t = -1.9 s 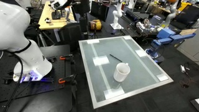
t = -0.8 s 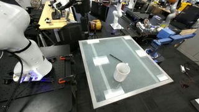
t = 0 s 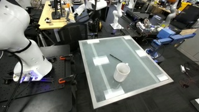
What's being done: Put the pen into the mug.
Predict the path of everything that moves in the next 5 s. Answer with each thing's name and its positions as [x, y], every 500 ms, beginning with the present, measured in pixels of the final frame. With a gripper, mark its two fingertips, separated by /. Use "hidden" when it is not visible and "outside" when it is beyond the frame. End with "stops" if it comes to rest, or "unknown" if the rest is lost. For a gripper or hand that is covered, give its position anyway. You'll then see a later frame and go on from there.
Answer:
gripper: [97, 36]/[99, 30] [103, 40]/[106, 33] [108, 47]/[112, 41] [110, 54]/[115, 48] [110, 58]/[115, 52] [110, 59]/[116, 54] [113, 59]/[119, 54] [115, 60]/[120, 54] [116, 60]/[120, 57] [118, 59]/[118, 59] [117, 59]/[117, 58]

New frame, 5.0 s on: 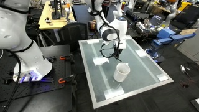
black pen: [115, 58] [112, 52] [110, 48] [108, 45] [106, 42] [109, 44] [113, 46] [118, 46] [125, 49] [129, 54] [129, 58]
gripper: [117, 59]/[117, 58] [114, 53]/[114, 52] [110, 46]/[110, 45] [109, 43]/[109, 42] [109, 42]/[109, 41] [112, 44]/[112, 44] [117, 45]/[116, 45] [121, 45]/[121, 45] [128, 48]/[128, 47] [131, 53]/[131, 53] [131, 57]/[132, 57]

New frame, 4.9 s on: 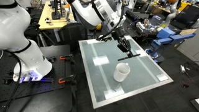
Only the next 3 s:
black pen: [129, 57] [131, 59] [130, 62] [129, 64] [127, 67] [124, 70] [123, 72]
gripper: [131, 57]/[131, 56] [133, 59]/[133, 59] [133, 62]/[134, 62] [131, 65]/[132, 65] [129, 65]/[132, 63] [126, 64]/[132, 60] [129, 58]/[136, 54]

